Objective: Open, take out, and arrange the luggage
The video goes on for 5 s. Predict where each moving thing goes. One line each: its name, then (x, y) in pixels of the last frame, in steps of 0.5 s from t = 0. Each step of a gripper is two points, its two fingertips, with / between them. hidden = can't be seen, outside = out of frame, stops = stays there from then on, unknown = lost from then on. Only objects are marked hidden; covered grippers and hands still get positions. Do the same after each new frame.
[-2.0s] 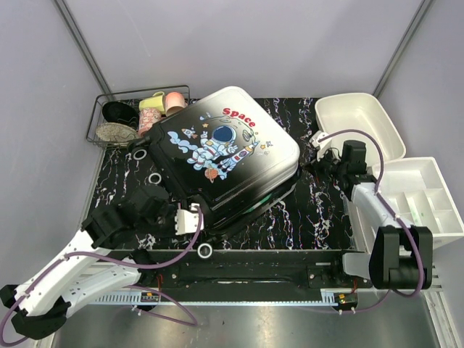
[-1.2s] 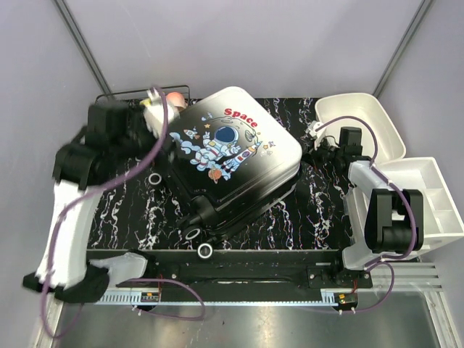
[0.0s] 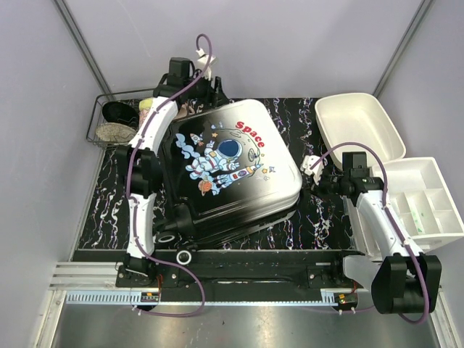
space-print suitcase: (225, 174) (225, 174) (227, 173) (231, 167) (231, 167) (231, 167) (229, 167) (215, 175) (207, 179) stops
robot's left gripper: (219, 97)/(230, 103) (129, 115)/(148, 113) (164, 160)/(180, 153) (172, 128)/(188, 127) (162, 138)/(176, 157) (160, 180)/(170, 203) (149, 160)/(164, 177) (150, 143)/(166, 144) (152, 146)/(166, 146) (159, 142)/(171, 142) (165, 141)/(175, 144)
robot's right gripper: (303, 190)/(303, 190) (304, 194)/(304, 194) (303, 194)/(303, 194) (300, 201)/(300, 201) (304, 192)/(304, 192) (302, 179)/(302, 179) (295, 178)/(295, 178) (277, 205)/(277, 205) (285, 190)/(285, 190) (287, 153)/(287, 153) (281, 147)/(281, 147)

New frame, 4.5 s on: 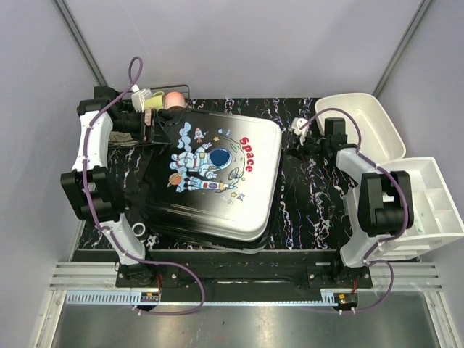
space-print suitcase: (207, 179) (207, 179) (211, 185) (215, 191) (216, 191) (214, 190) (214, 189) (214, 190) (231, 192) (245, 193) (246, 192)
robot's left gripper: (160, 141)/(172, 142) (165, 141)/(176, 144) (183, 140)/(191, 149) (185, 140)/(192, 150) (185, 139)/(192, 150) (178, 138)/(187, 146) (146, 148)/(159, 153) (132, 171)/(147, 188) (162, 190)/(171, 208) (173, 194)/(182, 206) (180, 151)/(194, 157)
robot's right gripper: (286, 151)/(286, 151) (281, 147)/(281, 147) (296, 176)/(296, 176) (293, 171)/(293, 171) (276, 159)/(276, 159) (273, 146)/(279, 132) (286, 128)/(301, 111) (291, 147)/(309, 138) (289, 161)/(308, 157) (287, 175)/(305, 174) (286, 139)/(305, 140)

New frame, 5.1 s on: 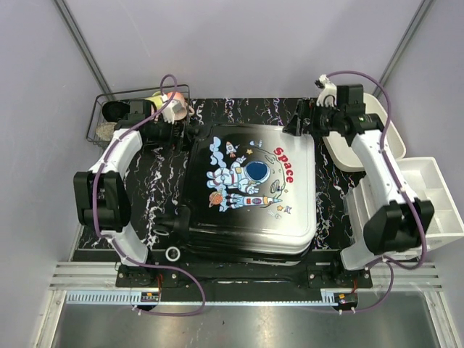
space-print suitcase: (246, 192) (253, 191) (252, 191) (252, 191) (253, 191) (255, 188) (264, 171) (265, 142) (265, 137) (265, 136) (259, 125)
robot's left gripper: (181, 145)/(195, 150) (168, 129)/(183, 137) (178, 196)/(181, 226) (178, 211)/(177, 240) (179, 214)/(182, 236) (185, 219)/(188, 232) (200, 204)/(207, 212) (205, 152)/(214, 158) (200, 127)/(207, 127) (199, 112)/(204, 111) (170, 101)/(183, 105)
robot's right gripper: (284, 131)/(303, 132) (290, 136)/(310, 129) (311, 221)/(322, 191) (311, 230)/(315, 197) (306, 229)/(306, 197) (301, 213)/(307, 187) (297, 175)/(309, 151) (300, 192)/(311, 167) (288, 199)/(291, 186) (269, 177)/(275, 161) (261, 119)/(276, 102)

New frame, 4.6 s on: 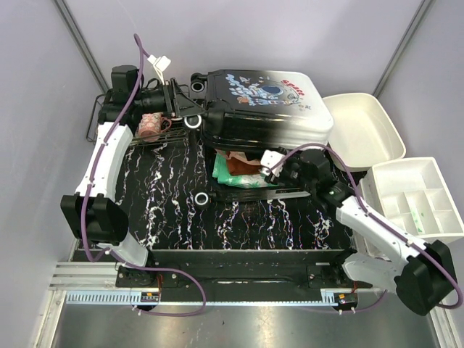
space-print suitcase: (265, 136) (258, 123) (251, 111) (247, 103) (247, 105) (246, 109) stops
black folded garment: hidden hidden hidden (265, 133) (261, 137) (257, 144) stops
white folded garment: hidden hidden hidden (249, 125) (246, 129) (244, 136) stops
robot's left gripper: (199, 111)/(204, 110) (168, 107)/(182, 117) (221, 173)/(222, 196) (226, 193)/(225, 204) (217, 202)/(216, 205) (203, 167)/(205, 191) (198, 143)/(211, 163) (197, 133)/(208, 155) (203, 138)/(214, 157) (236, 158)/(236, 173) (246, 154)/(245, 169)
robot's right gripper: (268, 170)/(276, 153) (259, 110)/(275, 92) (264, 62)/(287, 46) (274, 39)/(300, 26) (281, 46)/(307, 39) outside (351, 26)/(367, 42) (312, 117)/(332, 111) (281, 164)/(296, 145) (281, 182)/(290, 163) (314, 141)/(329, 132)

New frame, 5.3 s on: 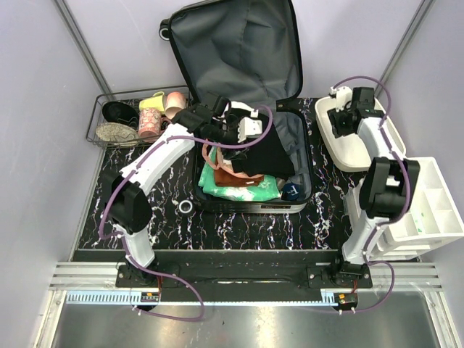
black folded garment: (257, 144) (257, 144) (257, 144) (257, 144) (258, 142) (259, 138) (260, 138) (295, 120) (331, 100) (354, 92) (349, 108)
white plastic basin: (360, 131) (352, 133) (346, 135) stops
robot's left gripper: (246, 144)/(247, 158) (240, 141)/(242, 155) (237, 139)/(239, 155) (254, 162)/(248, 178) (248, 161)/(247, 164) (249, 148)/(249, 148) (248, 141)/(248, 141) (241, 110)/(247, 128) (223, 94)/(232, 111) (225, 106)/(234, 122) (223, 110)/(232, 125)
robot's right gripper: (333, 133)/(344, 129) (322, 152)/(328, 150) (312, 153)/(321, 151) (304, 139)/(320, 130) (286, 167)/(298, 151) (259, 165)/(270, 143) (249, 153)/(258, 138) (266, 121)/(266, 120) (335, 74)/(336, 73) (363, 72)/(364, 70) (359, 64)/(360, 63)

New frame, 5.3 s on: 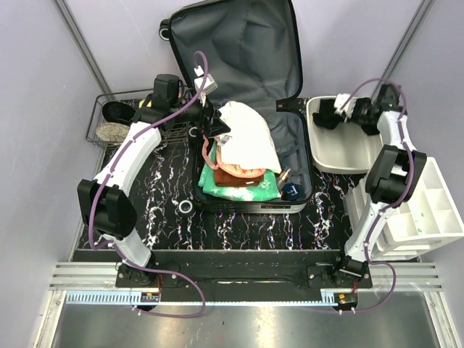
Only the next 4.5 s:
black folded garment: (346, 118) (341, 138) stops
robot's left gripper: (222, 115)/(230, 129) (221, 116)/(230, 130) (221, 115)/(230, 130) (217, 114)/(227, 128) (211, 113)/(222, 126) (208, 116)/(219, 128) (209, 123)/(218, 136) (207, 128)/(216, 141) stops
robot's right gripper: (343, 114)/(343, 113) (335, 151)/(337, 133) (336, 135)/(340, 112) (328, 131)/(341, 128) (322, 142)/(334, 143) (318, 131)/(334, 129) (275, 130)/(286, 113) (249, 167)/(253, 147) (248, 175)/(249, 153) (244, 165)/(246, 152)

